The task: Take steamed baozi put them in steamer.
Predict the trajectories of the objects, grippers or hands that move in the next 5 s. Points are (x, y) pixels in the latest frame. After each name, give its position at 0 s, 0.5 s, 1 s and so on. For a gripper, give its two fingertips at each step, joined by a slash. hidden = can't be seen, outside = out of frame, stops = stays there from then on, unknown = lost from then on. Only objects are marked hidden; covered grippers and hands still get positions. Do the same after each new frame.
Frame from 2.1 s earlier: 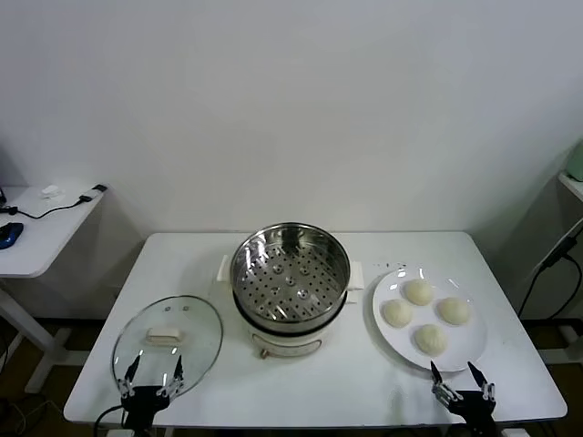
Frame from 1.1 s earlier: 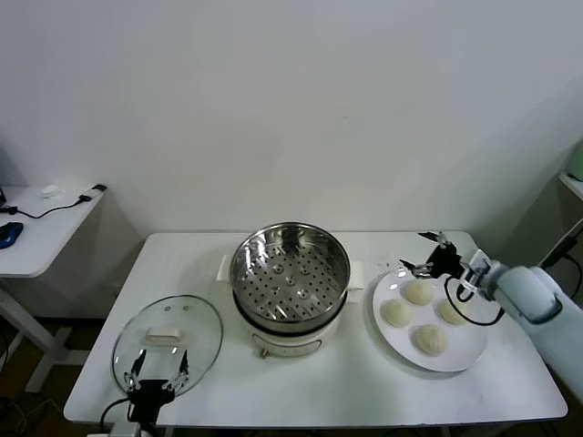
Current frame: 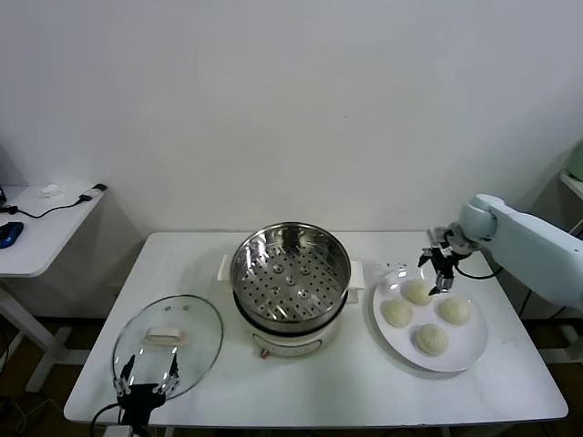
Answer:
white baozi: (418, 291) (417, 291) (416, 288) (405, 265) (344, 221) (292, 242) (290, 253) stops
robot's left gripper: (132, 356)/(173, 354) (135, 357)/(175, 356) (134, 357)/(174, 357) (138, 356)/(178, 357) (143, 354)/(184, 354) (139, 349)/(180, 349) (136, 346)/(177, 346) stops
robot's right gripper: (423, 268)/(432, 296) (419, 275)/(426, 303) (420, 280)/(425, 302) (407, 246)/(414, 267) (318, 210)/(336, 230) (281, 241)/(306, 250) (281, 248)/(304, 254) (280, 245)/(307, 253) (284, 232)/(316, 244) (364, 210)/(388, 238) (418, 270)/(431, 303)

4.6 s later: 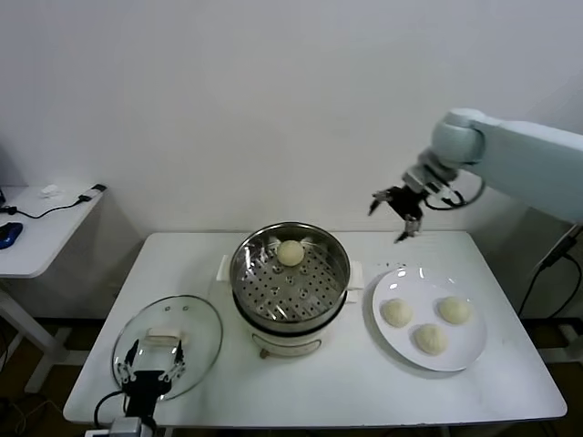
white baozi: (396, 312) (396, 312) (396, 312) (396, 312) (394, 307) (363, 261) (325, 228) (276, 253) (264, 271) (264, 277) (264, 277)
robot's right gripper: (383, 221)/(405, 251) (421, 277)/(432, 310) (413, 294)/(418, 325) (404, 297)/(407, 326) (405, 297)/(408, 320) (395, 246)/(400, 269) (320, 212)/(325, 238) (277, 245)/(281, 269) (271, 258)/(274, 281) (268, 254)/(272, 286) (323, 232)/(332, 263)

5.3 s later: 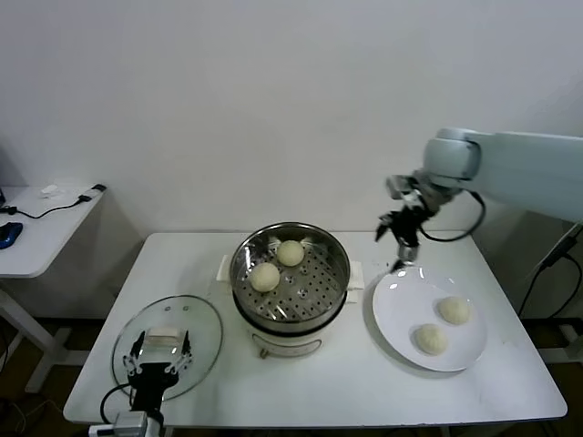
white baozi: (431, 339) (431, 339) (431, 339) (429, 325) (427, 311) (395, 266) (321, 261) (296, 294) (287, 306) stops
robot's right gripper: (386, 244)/(399, 276) (436, 295)/(447, 330) (438, 312)/(446, 346) (431, 320)/(439, 354) (430, 315)/(438, 341) (389, 235)/(403, 260) (307, 253)/(336, 269) (281, 290)/(311, 296) (272, 302)/(304, 308) (294, 256)/(329, 271) (412, 232)/(436, 261)

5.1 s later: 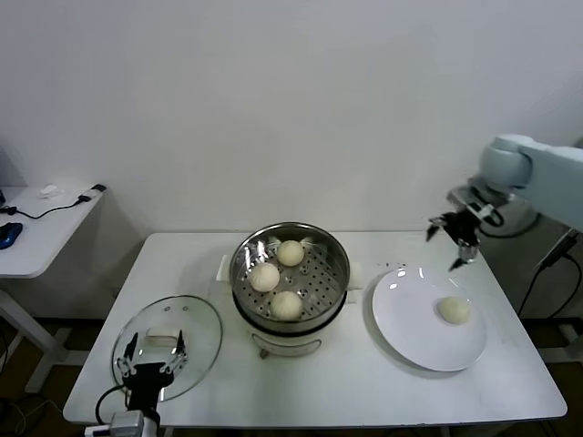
white baozi: (454, 310) (454, 310) (454, 310) (452, 310) (409, 293) (366, 277) (322, 260) (316, 276) stops
robot's left gripper: (135, 334)/(178, 331) (137, 338)/(179, 335) (137, 338)/(180, 335) (137, 337)/(180, 334) (140, 335)/(182, 332) (141, 333)/(184, 331) (142, 336)/(185, 333) (138, 338)/(181, 335) (136, 336)/(179, 333) (129, 336)/(173, 332) (118, 333)/(163, 328)
robot's right gripper: (431, 241)/(452, 271) (466, 282)/(478, 313) (462, 292)/(469, 323) (458, 297)/(463, 321) (446, 267)/(450, 287) (361, 214)/(364, 237) (331, 249)/(332, 272) (325, 265)/(326, 286) (317, 254)/(318, 285) (321, 179)/(309, 209) (393, 162)/(365, 181)

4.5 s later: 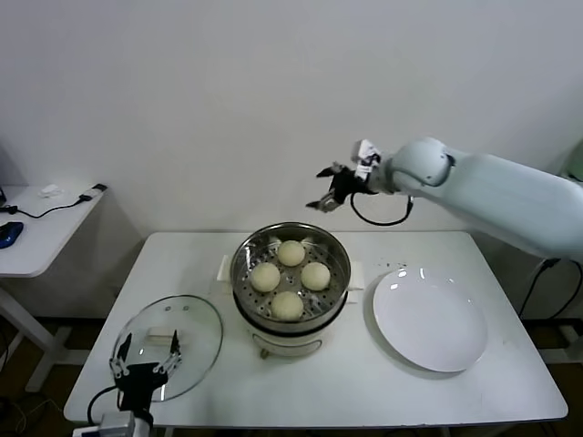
glass lid with white handle: (168, 348) (168, 348) (168, 348) (168, 348) (168, 348) (168, 348) (166, 347) (153, 338) (139, 302) (206, 275) (259, 266)
robot's left gripper: (129, 336)/(173, 332) (118, 333)/(163, 328) (109, 334)/(156, 332) (106, 332)/(143, 341) (145, 330)/(163, 345) (147, 320)/(159, 337) (151, 321)/(156, 331) (148, 322)/(149, 323) (106, 277)/(107, 279) (166, 237)/(168, 239) (252, 240)/(253, 242)
robot's right gripper: (321, 179)/(309, 209) (393, 162)/(365, 181) (450, 251)/(417, 258) (467, 322)/(431, 324) (468, 342)/(431, 342) (471, 347)/(433, 347) (465, 352)/(428, 351) (466, 354)/(428, 353) stops

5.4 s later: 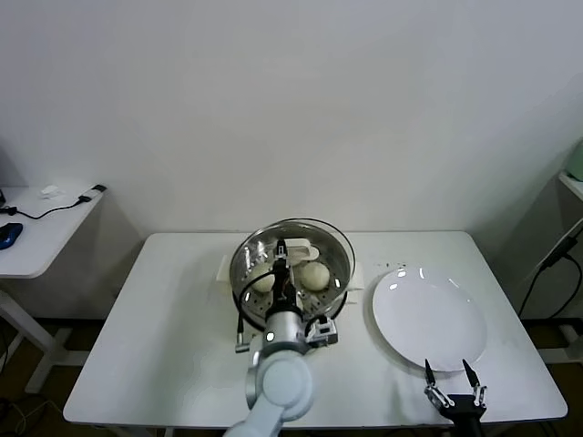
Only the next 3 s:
robot's left gripper: (276, 238)/(277, 240) (279, 243)/(279, 245) (277, 245)/(277, 247) (278, 240)/(280, 254) (275, 233)/(291, 259) (197, 242)/(239, 255) (148, 297)/(190, 299)
robot's right gripper: (465, 359)/(427, 358) (463, 363)/(425, 362) (461, 364)/(423, 363) (458, 363)/(420, 363) (456, 359)/(418, 358) (465, 345)/(426, 343) (466, 341)/(428, 339)

